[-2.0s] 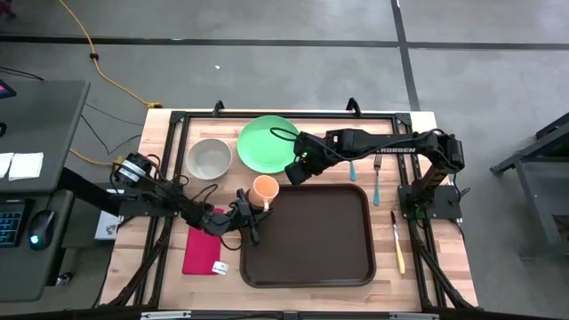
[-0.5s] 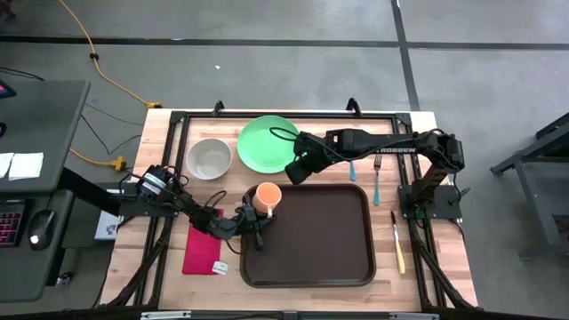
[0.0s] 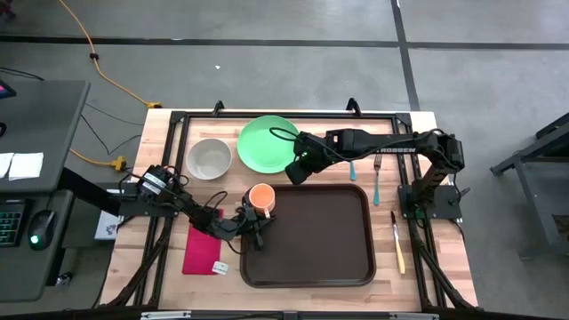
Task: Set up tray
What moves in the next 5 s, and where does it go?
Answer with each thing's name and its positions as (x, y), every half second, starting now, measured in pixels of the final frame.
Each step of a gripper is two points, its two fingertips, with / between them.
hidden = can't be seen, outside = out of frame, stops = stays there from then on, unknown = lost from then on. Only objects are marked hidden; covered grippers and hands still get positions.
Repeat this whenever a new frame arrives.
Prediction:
robot's left gripper: (275, 214)/(276, 217) (274, 214)/(275, 217) (274, 215)/(275, 218) (274, 215)/(275, 218) (273, 213)/(275, 218) (272, 211)/(276, 220) (271, 213)/(274, 222) (263, 212)/(266, 221) (260, 219)/(263, 228) (258, 224)/(260, 234) (255, 222)/(257, 233)

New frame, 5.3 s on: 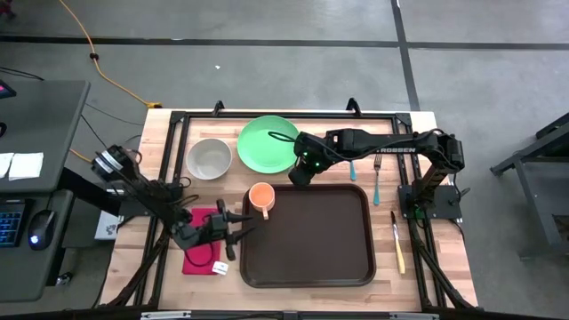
robot's left gripper: (252, 216)/(254, 227) (241, 198)/(245, 209) (226, 179)/(233, 189) (216, 167)/(223, 176) (209, 160)/(215, 169) (210, 164)/(215, 174) (213, 171)/(216, 181) (213, 173)/(217, 183) (215, 176)/(218, 187) (228, 178)/(228, 189) (228, 178)/(229, 189)
robot's right gripper: (300, 171)/(303, 168) (301, 162)/(304, 159) (302, 153)/(305, 150) (299, 147)/(302, 145) (298, 140)/(301, 137) (296, 133)/(299, 131) (294, 133)/(297, 131) (296, 129)/(299, 127) (295, 130)/(299, 129) (297, 133)/(301, 132) (298, 140)/(302, 139)

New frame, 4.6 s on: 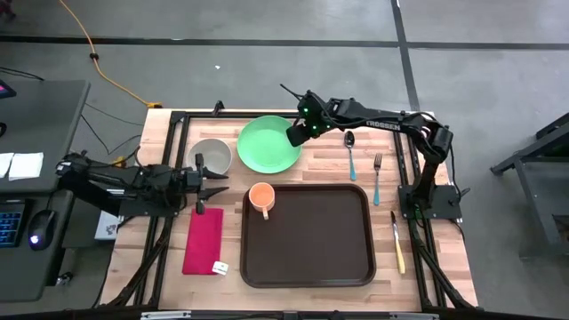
robot's right gripper: (297, 135)/(300, 134) (299, 140)/(303, 139) (300, 142)/(303, 141) (299, 141)/(303, 140) (298, 145)/(301, 143) (297, 143)/(301, 142) (300, 141)/(300, 141) (301, 141)/(301, 141) (302, 140)/(302, 140) (302, 137)/(302, 137) (305, 126)/(305, 126)

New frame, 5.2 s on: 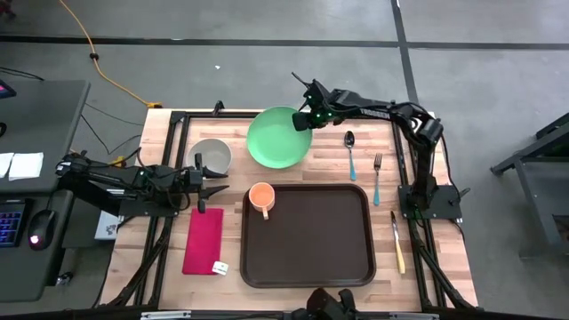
green plate: (279, 137) (283, 127) (288, 129) (294, 134) (296, 148) (300, 160) (307, 169) (311, 183) (312, 196) (314, 203) (314, 210)
robot's right gripper: (306, 126)/(306, 126) (311, 117)/(311, 117) (320, 115)/(320, 115) (325, 122)/(325, 122) (327, 133)/(327, 133) (328, 146)/(328, 146) (344, 149)/(344, 149) (346, 168)/(346, 168) (348, 181)/(348, 181) (350, 186)/(350, 186) (349, 194)/(349, 194)

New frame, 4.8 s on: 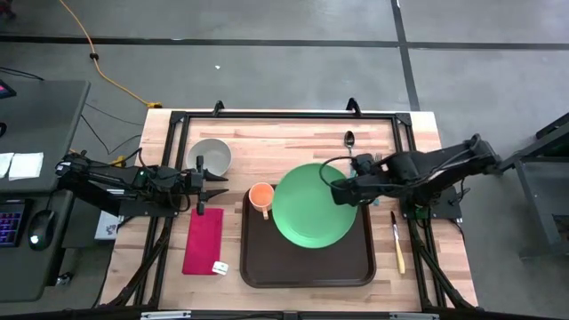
green plate: (315, 205) (314, 216) (313, 227) (312, 231) (308, 236) (306, 240) (304, 239) (302, 237) (297, 238) stops
robot's left gripper: (228, 180)/(228, 190) (228, 181)/(228, 191) (228, 181)/(228, 192) (228, 182)/(228, 192) (228, 183)/(228, 194) (228, 184)/(228, 194) (228, 184)/(228, 194) (228, 189)/(226, 200) (217, 207)/(211, 218) (209, 217)/(201, 227) (209, 218)/(201, 228)
robot's right gripper: (350, 190)/(350, 190) (349, 200)/(349, 200) (348, 212)/(348, 212) (346, 215)/(346, 215) (343, 223)/(343, 223) (339, 228)/(339, 228) (338, 228)/(338, 228) (336, 227)/(336, 227) (331, 229)/(331, 229) stops

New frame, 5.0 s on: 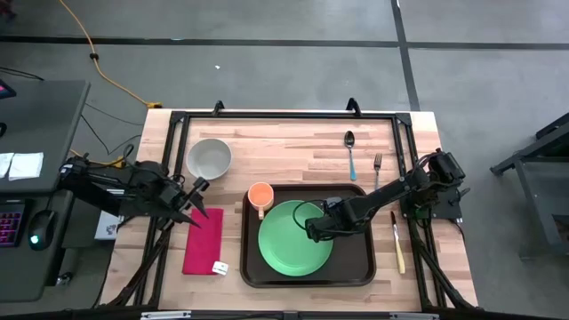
robot's right gripper: (330, 230)/(330, 230) (328, 231)/(328, 231) (328, 231)/(328, 231) (327, 233)/(332, 232) (326, 234)/(332, 233) (327, 233)/(333, 233) (327, 228)/(332, 228) (324, 218)/(330, 217) (328, 197)/(333, 195) (342, 185)/(347, 182) (352, 179)/(357, 175)

